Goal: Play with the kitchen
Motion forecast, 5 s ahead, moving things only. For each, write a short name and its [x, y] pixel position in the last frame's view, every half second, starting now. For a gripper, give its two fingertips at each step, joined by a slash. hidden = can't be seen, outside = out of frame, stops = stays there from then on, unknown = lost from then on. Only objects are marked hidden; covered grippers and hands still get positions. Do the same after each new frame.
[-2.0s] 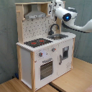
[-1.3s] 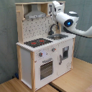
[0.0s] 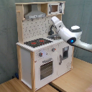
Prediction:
white robot gripper: [51, 20]/[53, 26] [50, 29]/[53, 35] [50, 39]/[53, 45] [51, 44]/[54, 49] [52, 45]/[55, 51] [52, 46]/[55, 52] [53, 46]/[55, 52] [55, 46]/[57, 53] [55, 47]/[57, 54] [53, 47]/[56, 53] [53, 48]/[55, 52]

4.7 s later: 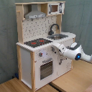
white robot gripper: [52, 47]/[55, 52] [53, 48]/[55, 52] [53, 49]/[55, 51] [53, 49]/[55, 51] [52, 50]/[55, 50] [52, 50]/[55, 50] [52, 50]/[55, 49] [52, 51]/[55, 49] [52, 51]/[55, 49] [52, 51]/[55, 48] [51, 51]/[56, 48]

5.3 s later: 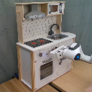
white robot gripper: [51, 51]/[56, 48] [50, 51]/[57, 48] [52, 48]/[59, 47] [52, 46]/[59, 46] [53, 43]/[59, 44] [55, 42]/[60, 44] [57, 41]/[62, 44] [58, 40]/[63, 43] [59, 38]/[64, 42] [59, 32]/[63, 36] [58, 27]/[62, 32]

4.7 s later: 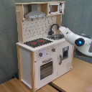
white robot gripper: [59, 29]/[63, 34] [58, 26]/[61, 31] [56, 23]/[60, 29] [55, 21]/[58, 27] [54, 19]/[57, 25] [53, 18]/[56, 24] [52, 18]/[55, 24] [52, 21]/[54, 27] [52, 24]/[54, 29] [53, 27]/[54, 31] [54, 28]/[55, 32]

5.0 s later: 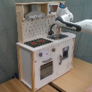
small silver pot: [56, 38] [56, 38] [56, 38] [56, 38] [56, 38] [56, 38] [56, 38] [56, 38] [55, 36] [54, 33] [52, 30]
white robot gripper: [54, 28]/[55, 32] [56, 29]/[58, 33] [57, 32]/[60, 35] [58, 35]/[60, 37] [56, 36]/[59, 39] [55, 37]/[58, 40] [55, 38]/[57, 40] [55, 38]/[56, 40] [55, 36]/[56, 38] [54, 33]/[55, 35] [53, 31]/[54, 32]

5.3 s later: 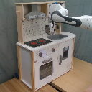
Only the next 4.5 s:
small silver pot: [49, 30] [45, 33] [41, 34] [38, 34] [35, 35] [34, 38] [34, 40] stops
white robot gripper: [50, 31]/[51, 32] [46, 33]/[47, 35] [43, 35]/[44, 36] [40, 36]/[41, 37] [38, 36]/[39, 37] [38, 39]/[39, 41] [37, 41]/[38, 42] [35, 41]/[37, 42] [34, 37]/[38, 40] [34, 33]/[38, 38]

